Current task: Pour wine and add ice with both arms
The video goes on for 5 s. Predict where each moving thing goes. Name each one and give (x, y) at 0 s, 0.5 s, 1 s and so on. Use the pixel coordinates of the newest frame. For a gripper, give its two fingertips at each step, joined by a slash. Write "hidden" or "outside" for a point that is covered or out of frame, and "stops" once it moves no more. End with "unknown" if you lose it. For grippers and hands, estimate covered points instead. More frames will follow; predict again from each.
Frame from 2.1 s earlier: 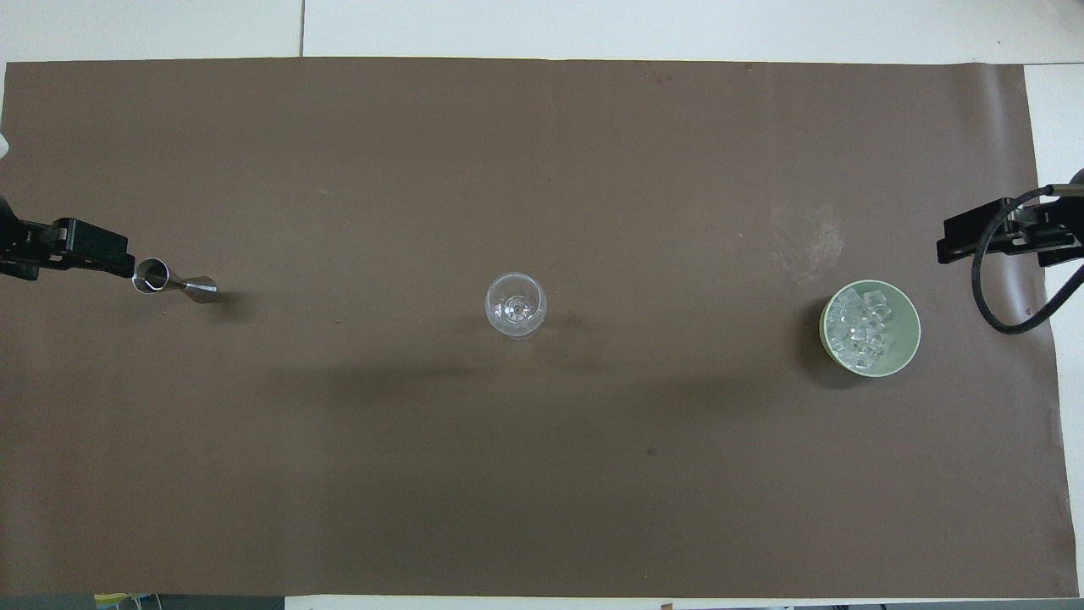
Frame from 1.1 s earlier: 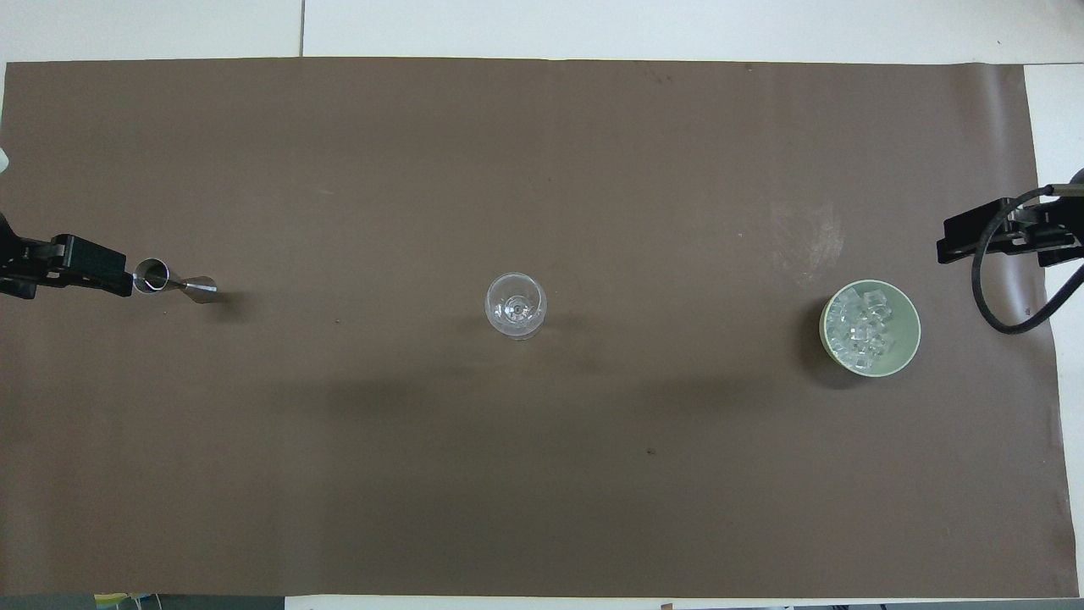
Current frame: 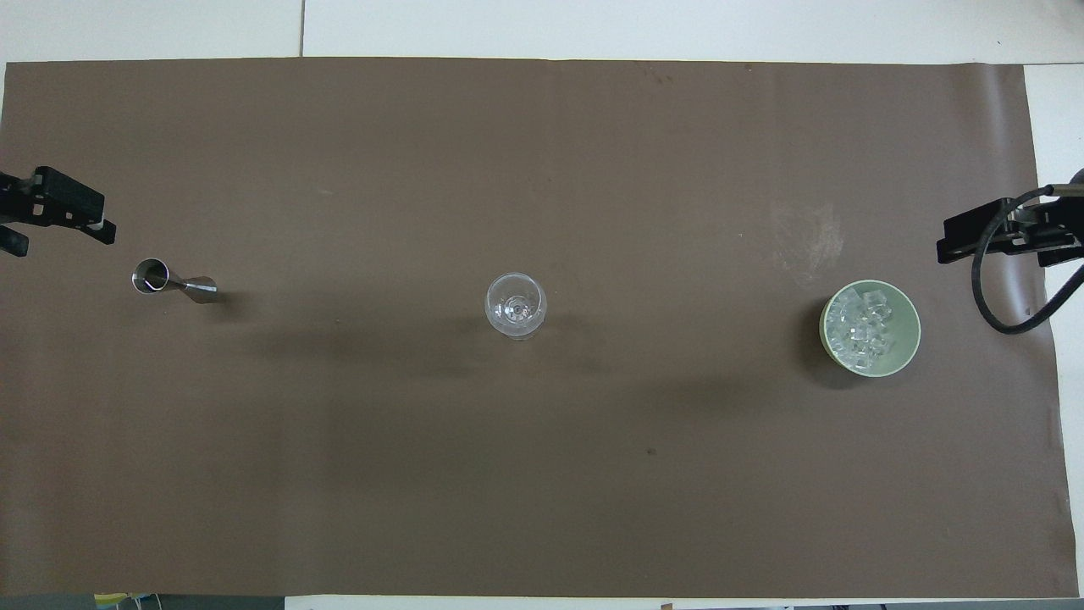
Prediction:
steel jigger: (173, 281) (173, 281) (173, 281) (173, 281) (173, 281) (173, 281) (173, 281) (172, 280) (170, 276) (163, 262) (181, 237)
robot's left gripper: (107, 233)/(25, 246) (118, 172)/(70, 231) (108, 179)/(89, 247) (93, 222)/(98, 283) (106, 255)/(125, 311) (139, 283)/(167, 335) (167, 263)/(202, 311) (174, 264)/(200, 298) (180, 268)/(190, 280) (167, 254)/(178, 266) (191, 226)/(202, 240)

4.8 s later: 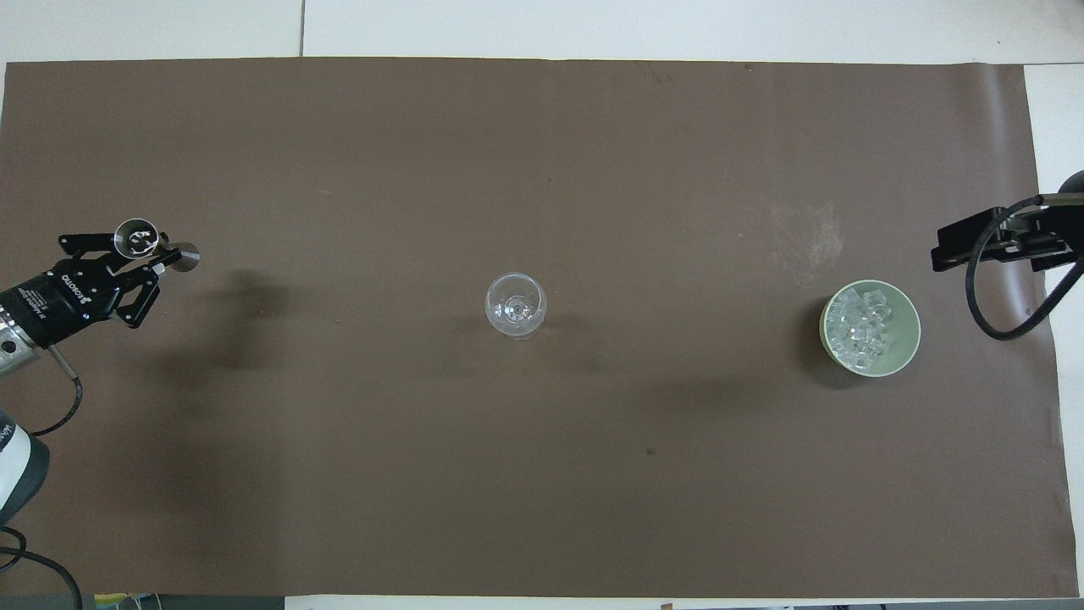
steel jigger: (154, 246) (210, 227) (327, 219) (420, 234) (467, 247) (479, 264) (478, 272) (470, 268) (468, 259) (465, 254) (476, 255)
robot's left gripper: (166, 236)/(177, 249) (222, 217)/(232, 232) (337, 212)/(348, 227) (431, 231)/(441, 246) (458, 235)/(466, 252) (472, 247)/(476, 263) (471, 253)/(473, 268) (463, 247)/(463, 261) (464, 239)/(463, 254) (462, 234)/(459, 247) (475, 235)/(471, 248)
robot's right gripper: (1035, 259)/(940, 260) (1022, 264)/(931, 266) (991, 291)/(911, 301) (957, 295)/(887, 301) (911, 302)/(855, 312) (897, 308)/(848, 317) (889, 315)/(842, 324) (886, 320)/(840, 329) (885, 320)/(842, 330) (874, 326)/(847, 332) (867, 328)/(853, 331)

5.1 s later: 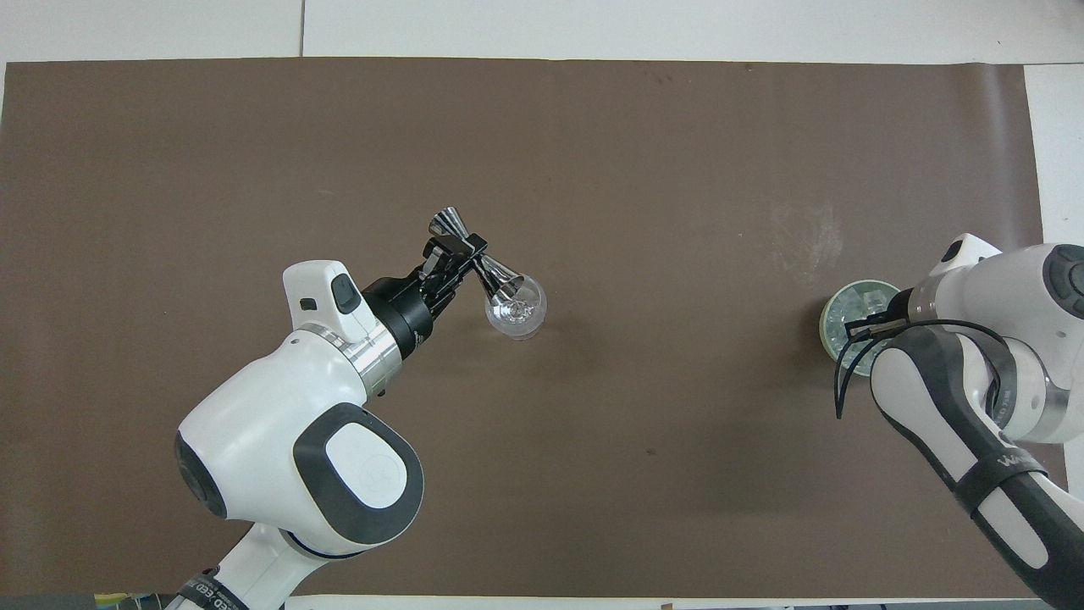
steel jigger: (479, 256) (483, 251) (483, 248) (483, 247) (482, 247) (473, 243) (411, 230) (269, 227) (182, 252) (138, 256) (128, 249)
robot's left gripper: (479, 237)/(474, 249) (484, 233)/(478, 244) (486, 232)/(478, 242) (487, 231)/(479, 240) (485, 230)/(479, 241) (473, 223)/(472, 238) (407, 209)/(410, 225) (266, 208)/(273, 226) (184, 241)/(191, 257) (143, 249)/(154, 261) (130, 243)/(142, 252)
robot's right gripper: (867, 328)/(853, 331) (869, 326)/(855, 329) (876, 317)/(861, 320) (875, 301)/(860, 305) (874, 291)/(858, 295) (847, 274)/(830, 279) (805, 264)/(788, 268) (700, 256)/(680, 258) (570, 273)/(550, 275) (524, 282)/(505, 284) (518, 285)/(499, 287)

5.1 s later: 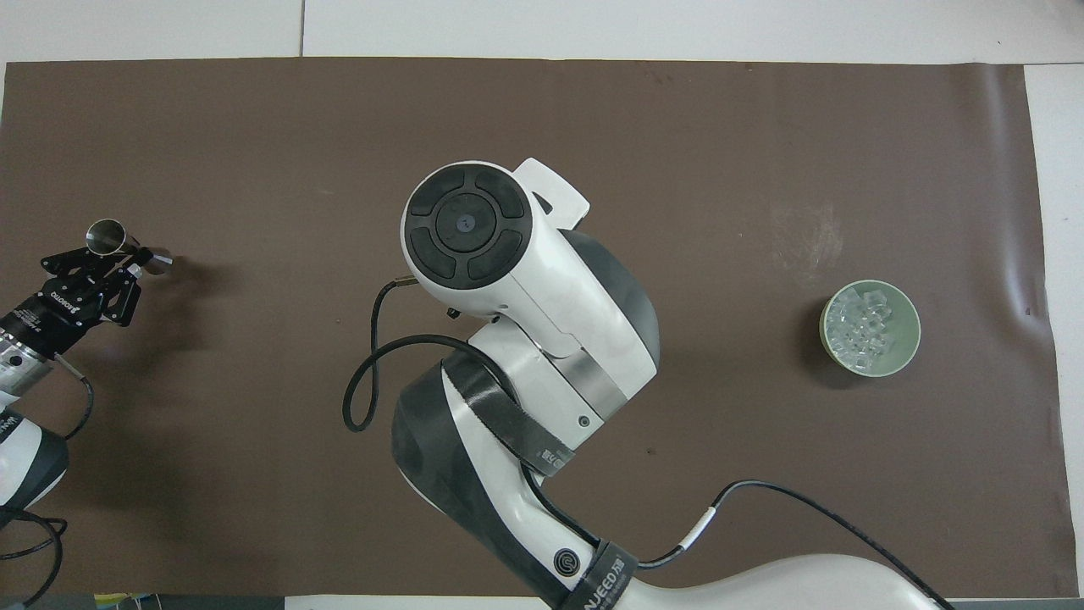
steel jigger: (127, 247) (148, 236) (154, 245) stops
robot's left gripper: (134, 240)/(145, 248) (155, 230)/(166, 238) (159, 240)/(171, 247) (118, 238)/(165, 268) (115, 267)/(155, 313) (77, 269)/(94, 332) (50, 247)/(30, 313) (54, 198)/(12, 264) (126, 189)/(62, 245) (130, 198)/(52, 227) (90, 226)/(2, 240)
robot's right gripper: (518, 286)/(500, 288) (522, 289)/(503, 291) (531, 292)/(499, 295) (553, 286)/(515, 289) (663, 241)/(605, 242) (865, 202)/(775, 208) (987, 215)/(890, 216) (1058, 243)/(959, 247) (1046, 282)/(952, 287) (1042, 286)/(950, 292) (1059, 284)/(966, 289)

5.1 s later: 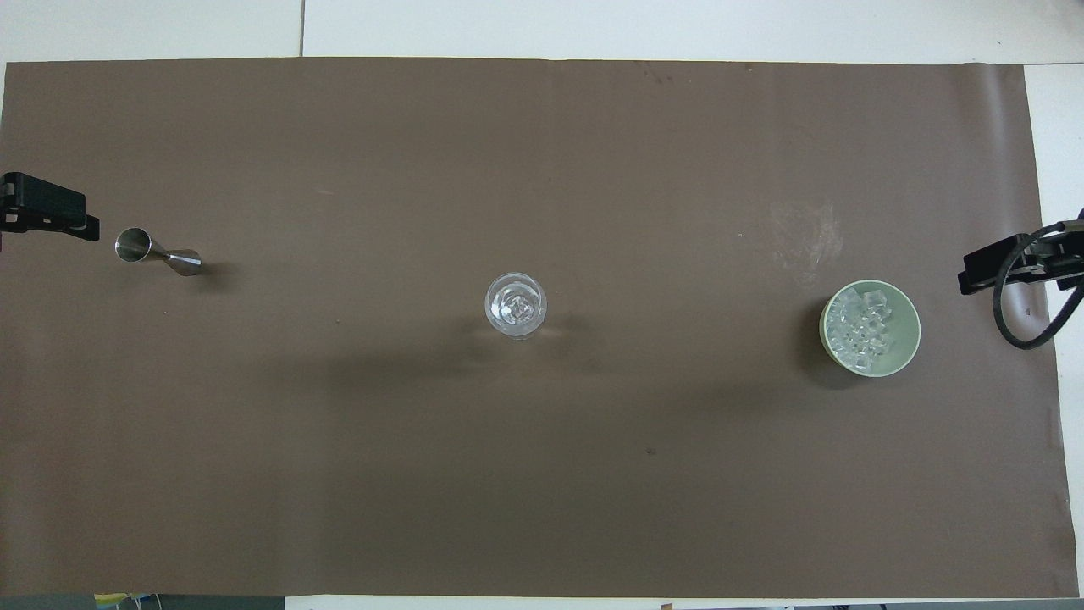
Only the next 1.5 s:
robot's left gripper: (89, 230)/outside (105, 264)/(11, 273) (111, 274)/(18, 282) (110, 276)/(18, 279)

